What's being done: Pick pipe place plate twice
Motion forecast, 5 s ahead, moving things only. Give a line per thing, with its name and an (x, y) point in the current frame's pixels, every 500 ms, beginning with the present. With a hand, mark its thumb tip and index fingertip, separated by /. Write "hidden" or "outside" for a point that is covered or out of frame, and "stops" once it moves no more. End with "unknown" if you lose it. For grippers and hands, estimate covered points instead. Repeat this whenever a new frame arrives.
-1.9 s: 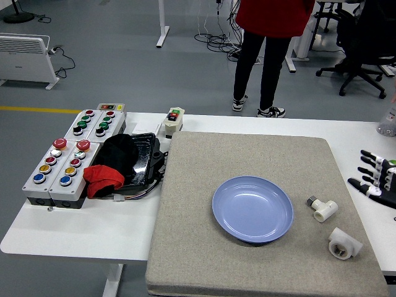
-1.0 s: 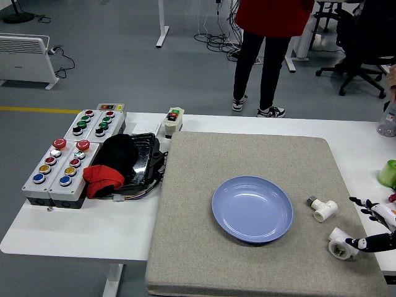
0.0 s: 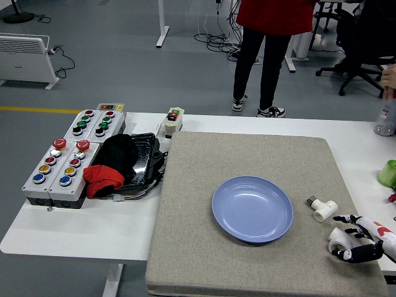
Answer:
large white pipe fitting: (345, 243) (345, 243) (345, 243) (342, 243) (327, 226) (290, 203) (270, 200) (266, 206) (265, 210) stops
clear plastic bottle: (387, 115) (387, 116) (387, 117) (387, 118) (388, 118) (388, 118) (388, 118) (388, 118) (389, 118) (392, 120) (393, 121)
five-fingered robot hand: (332, 252)/(334, 218) (331, 253)/(330, 223) (332, 253)/(327, 226) (331, 251)/(324, 227) (321, 234)/(311, 209) (286, 212)/(274, 188) (266, 210)/(253, 188) (279, 203)/(268, 176) (303, 206)/(296, 175) (314, 216)/(312, 186) (315, 217)/(316, 189)
human hand: (385, 98)/(390, 99) (388, 93)/(390, 89) (391, 100)/(395, 98) (392, 109)/(395, 103) (393, 100)/(392, 92) (394, 98)/(392, 90) (394, 97)/(391, 89) (394, 94)/(392, 87) (394, 101)/(392, 86) outside (391, 91)/(390, 82)

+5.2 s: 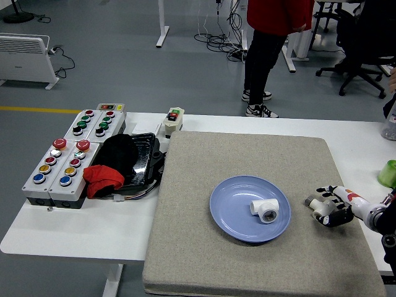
white pipe tee with metal thread: (321, 208) (319, 202) (316, 191) (267, 183) (243, 199) (237, 208) stops
clear plastic bottle: (393, 121) (393, 121) (393, 119) (394, 119) (392, 117) (391, 116) (389, 116) stops
five-fingered robot hand: (316, 217)/(317, 190) (313, 212)/(311, 188) (309, 199)/(307, 178) (263, 193)/(257, 169) (242, 207)/(232, 183) (241, 208)/(228, 178) (265, 186)/(261, 155) (324, 144)/(336, 123) (364, 142)/(385, 131) (372, 146)/(395, 137) (371, 150)/(395, 139)
human hand: (391, 91)/(390, 82) (392, 95)/(389, 86) (392, 94)/(390, 86) (386, 97)/(384, 90) (391, 89)/(389, 82) (391, 88)/(389, 81) (390, 94)/(387, 86) (386, 94)/(383, 87) (385, 96)/(382, 90) (385, 97)/(382, 91) (382, 95)/(379, 88)

